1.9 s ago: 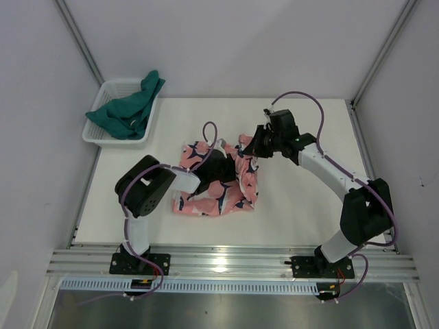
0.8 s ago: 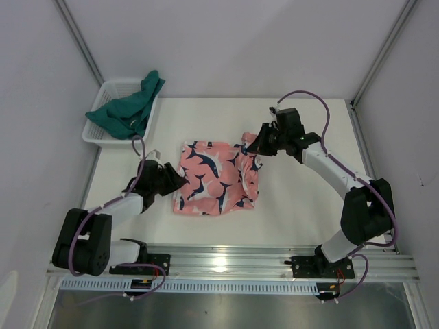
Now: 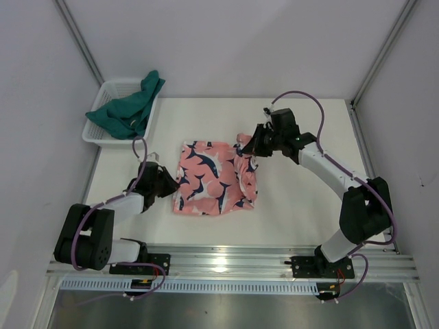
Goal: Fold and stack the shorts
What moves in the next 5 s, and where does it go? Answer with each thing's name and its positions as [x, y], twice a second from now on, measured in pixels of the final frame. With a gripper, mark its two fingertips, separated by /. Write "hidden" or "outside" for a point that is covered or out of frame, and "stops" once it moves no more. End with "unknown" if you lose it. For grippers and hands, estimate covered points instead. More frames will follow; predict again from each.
pink patterned shorts: [216, 178] [214, 178] [207, 176] [206, 179] [206, 180] [226, 176] [231, 177] [223, 176] [219, 177] stops
robot's left gripper: [175, 187]/[178, 185] [178, 188]/[180, 187] [178, 189]/[180, 188] [174, 189]/[177, 188] [172, 189]/[175, 188] [191, 183]/[194, 181] [198, 180]/[201, 179] [195, 177]/[196, 177] [195, 182]/[197, 181] [198, 178]/[199, 178] [199, 178]/[200, 178]
robot's right gripper: [243, 152]/[243, 152] [227, 154]/[227, 154] [211, 151]/[211, 151] [215, 158]/[215, 158] [218, 169]/[218, 169] [239, 167]/[239, 167] [243, 160]/[243, 160] [238, 145]/[238, 145] [240, 143]/[240, 143] [235, 142]/[235, 142] [223, 147]/[223, 147]

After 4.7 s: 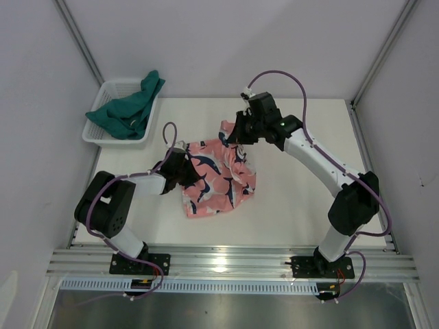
pink patterned shorts: [218, 173] [219, 177] [217, 178] [216, 178] [215, 178] [214, 178] [213, 178] [213, 178] [213, 178] [208, 180] [205, 184]
robot's left gripper: [198, 178]/[200, 178] [199, 178]/[200, 178] [199, 178]/[200, 178] [199, 178]/[200, 178] [196, 179]/[197, 179] [188, 176]/[190, 176] [177, 172]/[179, 172] [175, 183]/[177, 182] [175, 185]/[177, 184] [175, 187]/[177, 186] [190, 157]/[191, 157]
robot's right gripper: [229, 142]/[229, 142] [222, 156]/[222, 156] [214, 164]/[214, 164] [208, 166]/[208, 166] [207, 170]/[215, 171] [197, 155]/[208, 158] [218, 158]/[221, 159] [224, 167]/[224, 167] [211, 180]/[211, 180] [197, 185]/[197, 185] [199, 188]/[199, 188]

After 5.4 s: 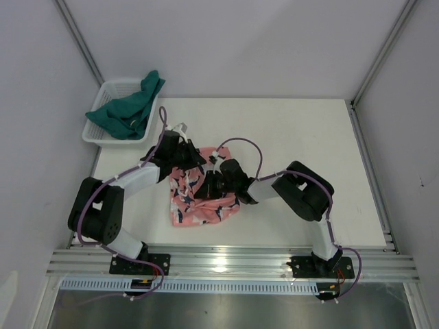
robot's left gripper: [204, 162]/[205, 162] [203, 164]/[205, 164] [197, 176]/[198, 175] [187, 182]/[188, 181] [189, 161]/[190, 160] [191, 165]/[192, 164] [191, 169]/[192, 169] [186, 171]/[187, 171] [183, 169]/[184, 168] [183, 178]/[183, 178] [182, 178]/[183, 178]
robot's right gripper: [195, 196]/[195, 196] [201, 190]/[201, 190] [208, 174]/[208, 174] [209, 180]/[209, 180] [194, 193]/[194, 193] [185, 193]/[185, 193] [180, 202]/[180, 202] [181, 203]/[181, 203] [182, 202]/[182, 202] [182, 202]/[182, 202] [194, 201]/[194, 201]

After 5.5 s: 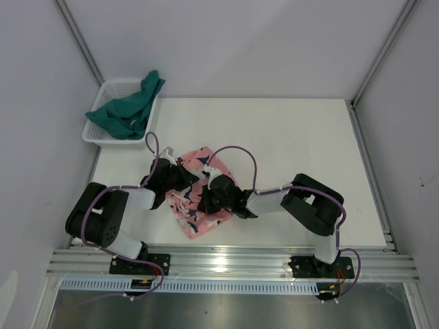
pink patterned shorts: [202, 192] [199, 199] [200, 199] [201, 199] [208, 190] [214, 175] [201, 178] [198, 178] [193, 175] [196, 165] [216, 169]
robot's left gripper: [197, 178]/[198, 178] [202, 176]/[202, 176] [190, 167]/[199, 164] [179, 182]/[194, 178] [177, 184]/[192, 180] [178, 185]/[193, 181] [170, 183]/[187, 178] [169, 177]/[185, 171] [170, 181]/[186, 175] [169, 181]/[186, 175] [173, 172]/[189, 167]
robot's right gripper: [198, 208]/[198, 208] [193, 205]/[195, 204] [217, 161]/[230, 160] [211, 166]/[222, 166] [210, 165]/[210, 165] [242, 171]/[253, 179] [243, 194]/[261, 201] [215, 196]/[231, 204] [204, 190]/[214, 196] [226, 177]/[226, 177] [248, 173]/[263, 175]

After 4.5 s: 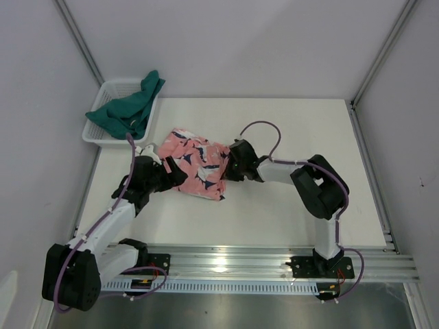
pink patterned shorts: [195, 164] [216, 169] [216, 169] [215, 169] [218, 170] [242, 175] [265, 179] [288, 184] [309, 190] [330, 197] [340, 200]
robot's left gripper: [170, 181]/[186, 175] [173, 173]/[189, 168] [171, 165]/[187, 159] [170, 161]/[187, 156] [174, 162]/[189, 159] [188, 165]/[196, 163] [209, 177]/[209, 177] [268, 189]/[268, 189] [313, 206]/[313, 206] [321, 207]/[321, 207] [314, 201]/[322, 202]
robot's right gripper: [223, 178]/[223, 178] [248, 173]/[263, 175] [242, 175]/[256, 178] [238, 175]/[250, 178] [236, 176]/[247, 177] [242, 178]/[242, 178] [258, 176]/[258, 176] [312, 176]/[312, 176] [357, 194]/[357, 194] [369, 200]/[369, 200] [369, 187]/[378, 198]

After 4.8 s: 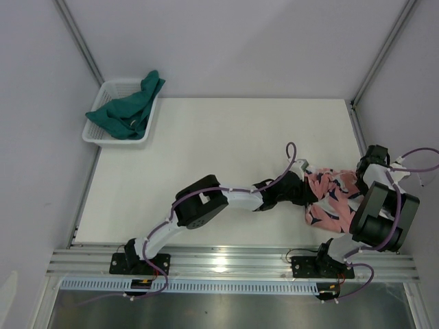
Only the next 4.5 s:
teal shorts: [129, 112] [129, 112] [129, 112] [129, 112] [129, 112] [129, 112] [129, 112] [129, 112] [133, 110] [142, 102]
robot's left gripper: [317, 200]/[317, 200] [302, 202]/[316, 205] [283, 198]/[298, 202] [258, 184]/[272, 185] [238, 170]/[253, 171] [146, 131]/[164, 118] [106, 135]/[119, 116] [107, 128]/[117, 110] [117, 124]/[117, 124] [142, 95]/[142, 95]
robot's right gripper: [367, 194]/[375, 204] [363, 166]/[373, 177] [321, 164]/[331, 177] [301, 192]/[306, 204] [305, 179]/[313, 193] [277, 161]/[293, 169] [253, 171]/[270, 175] [248, 167]/[265, 171] stops

